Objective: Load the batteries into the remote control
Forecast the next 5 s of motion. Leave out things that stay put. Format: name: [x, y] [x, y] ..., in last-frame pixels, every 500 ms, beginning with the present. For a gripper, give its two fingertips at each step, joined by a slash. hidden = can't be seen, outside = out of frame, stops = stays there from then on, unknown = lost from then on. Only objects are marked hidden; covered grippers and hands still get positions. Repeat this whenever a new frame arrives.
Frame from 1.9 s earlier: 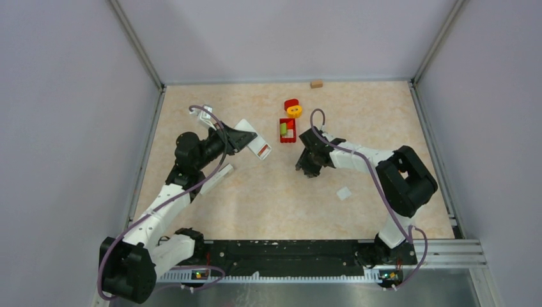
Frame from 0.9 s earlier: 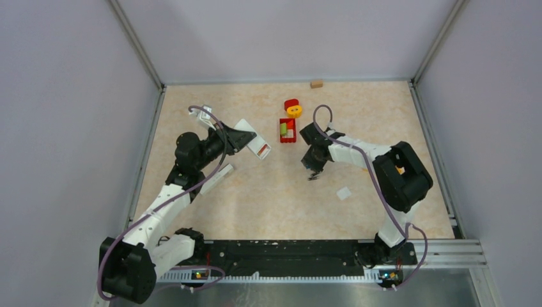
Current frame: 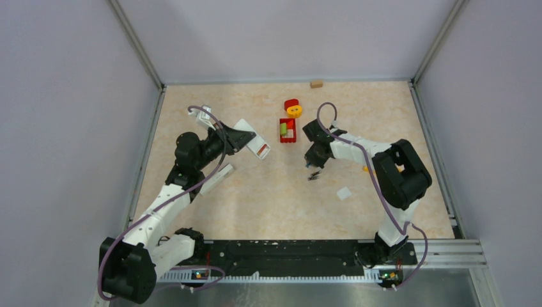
white remote control: [253, 139] [257, 143] [267, 142] [268, 144] [272, 146] [271, 157] [270, 162] stops
blue battery: [308, 165] [302, 151] [280, 154] [284, 141] [275, 151] [270, 164] [270, 175] [271, 179] stops
robot's left gripper: [252, 133]/[254, 133] [257, 138]/[259, 137] [267, 138]/[269, 136] [268, 140]/[270, 138] [274, 140]/[276, 139] [274, 153]/[276, 151] [274, 159]/[276, 157] stops
robot's right gripper: [310, 163]/[311, 163] [304, 148]/[305, 148] [282, 151]/[282, 151] [283, 139]/[283, 139] [274, 150]/[275, 149] [270, 163]/[270, 163] [272, 180]/[272, 180] [270, 179]/[270, 179] [269, 181]/[269, 178] [272, 183]/[271, 177] [271, 180]/[275, 160]

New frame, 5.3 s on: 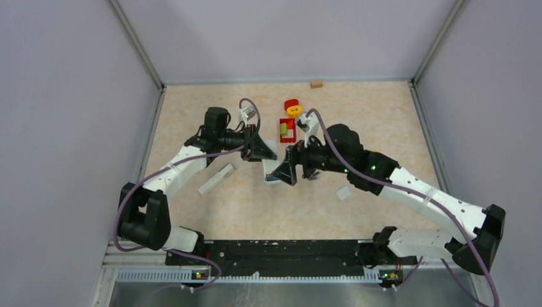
white remote control: [270, 162] [270, 161] [270, 161] [270, 161] [271, 158] [271, 153] [272, 153] [272, 154] [270, 152] [266, 150] [261, 150]
blue battery: [272, 179] [271, 178] [271, 179] [271, 179] [272, 175] [273, 170] [274, 171] [273, 172] [272, 171] [269, 168] [265, 167]
robot's left gripper: [275, 158]/[276, 156] [275, 157]/[276, 156] [275, 157]/[276, 156] [275, 157]/[276, 156] [274, 156]/[276, 155] [275, 148]/[276, 146] [277, 150]/[278, 148] [277, 150]/[278, 148] [276, 150]/[277, 148] [268, 144]/[269, 143] [261, 145]/[263, 144]
robot's right gripper: [272, 173]/[287, 160] [266, 174]/[283, 173] [264, 173]/[277, 174] [266, 175]/[276, 175] [267, 174]/[275, 173] [268, 168]/[276, 164] [268, 169]/[280, 161] [269, 168]/[276, 165] [268, 169]/[276, 166] [292, 156]/[306, 155] [318, 165]/[338, 164]

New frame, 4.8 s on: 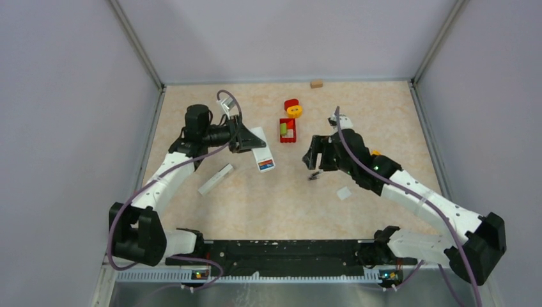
white remote control: [262, 149] [258, 152] [257, 153] [256, 153] [256, 153] [257, 149] [264, 133] [266, 124] stops
blue battery: [266, 166] [263, 168] [262, 169] [261, 170] [261, 169] [265, 163] [276, 144] [279, 134] stops
small white battery cover: [344, 193] [344, 193] [344, 193] [344, 193] [344, 191] [335, 179] [308, 150] [284, 131] [276, 123] stops
robot's left gripper: [264, 144]/[265, 143] [259, 147]/[261, 146] [257, 149]/[259, 147] [257, 149]/[259, 148] [256, 149]/[258, 148] [258, 147]/[260, 145] [264, 125]/[264, 123] [266, 118]/[265, 115] stops
robot's right gripper: [305, 158]/[323, 157] [339, 175]/[346, 177] [334, 184]/[340, 187] [341, 188]/[347, 192] [344, 188]/[344, 188] [337, 177]/[337, 178] [308, 141]/[308, 141] [284, 126]/[284, 126] [276, 120]/[276, 120] stops

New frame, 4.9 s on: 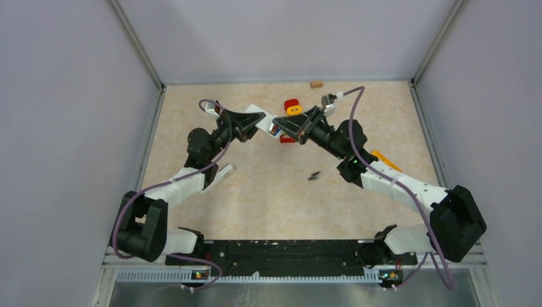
white remote control: [264, 121] [263, 120] [263, 120] [263, 120] [264, 120] [265, 121] [266, 122] [265, 123] [261, 118] [275, 137] [279, 150]
small white battery cover: [273, 125] [273, 125] [274, 124] [275, 126] [276, 128] [277, 129] [277, 131] [277, 131] [272, 128] [282, 152] [282, 167]
robot's left gripper: [265, 115]/[264, 113] [265, 115]/[263, 112] [264, 114]/[263, 111] [264, 114]/[263, 111] [264, 115]/[263, 112] [265, 116]/[263, 113] [266, 118]/[265, 115] [266, 119]/[265, 116] [264, 113]/[264, 111] [274, 121]/[275, 121] [283, 145]/[284, 145]
robot's right gripper: [274, 119]/[274, 119] [275, 118]/[275, 118] [275, 118]/[275, 118] [279, 122]/[279, 123] [280, 125]/[280, 129] [283, 124]/[285, 135] [277, 131]/[278, 134] [276, 132]/[277, 134] [271, 127]/[272, 129] [275, 138]/[277, 139] [281, 155]/[285, 148]

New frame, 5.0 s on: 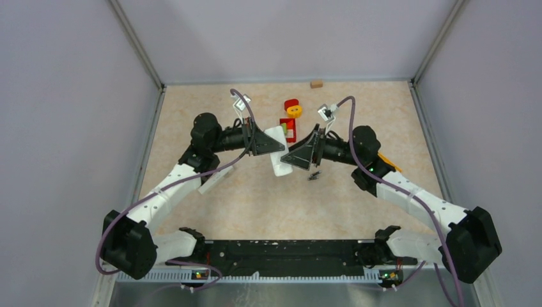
white remote control: [279, 151] [276, 153] [293, 142] [326, 130] [348, 150] stops
long slim white remote: [216, 179] [216, 179] [216, 179] [216, 179] [216, 179] [216, 179] [216, 179] [225, 184] [236, 184] [236, 184] hidden
robot's left gripper: [283, 145]/[284, 146] [283, 148]/[283, 149] [274, 139]/[282, 141] [233, 146]/[252, 138] [221, 152]/[241, 141] [208, 160]/[229, 147] [200, 178]/[220, 164] [223, 182]/[240, 171] [223, 171]/[234, 163] [184, 166]/[201, 147] [181, 172]/[194, 151]
robot's right gripper: [281, 156]/[285, 150] [276, 163]/[277, 160] [279, 156]/[280, 155] [335, 140]/[338, 140] [355, 155]/[358, 155] [344, 158]/[353, 157] [330, 153]/[342, 154] [315, 152]/[327, 153] [265, 180]/[276, 179] [232, 191]/[248, 188] [231, 194]/[245, 189]

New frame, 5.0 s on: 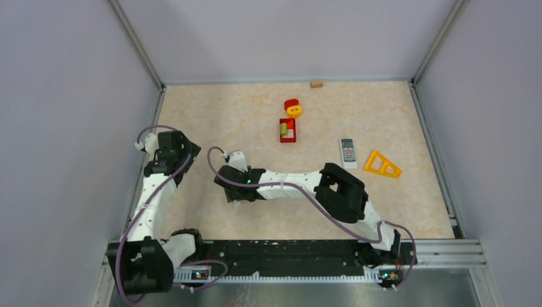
long slim white remote: hidden hidden [272, 150] [269, 157] [269, 157] [269, 151] [270, 142] [268, 118] [268, 109] [266, 110] [265, 113]
robot's left gripper: [181, 172]/[195, 151] [197, 167]/[210, 147] [252, 154]/[261, 147] [260, 151]/[265, 150] [262, 154]/[265, 153] [263, 153]/[265, 151] [264, 143]/[266, 143] [261, 104]/[261, 111] [259, 99]/[259, 108] stops
robot's right gripper: [232, 194]/[245, 190] [256, 186]/[260, 184] [279, 161]/[283, 158] [276, 170]/[280, 165] [277, 168]/[280, 163] [276, 166]/[279, 162] [273, 174]/[288, 156] [288, 116]/[296, 121] [290, 109]/[286, 116] [288, 116]/[288, 118] [287, 121]/[287, 125]

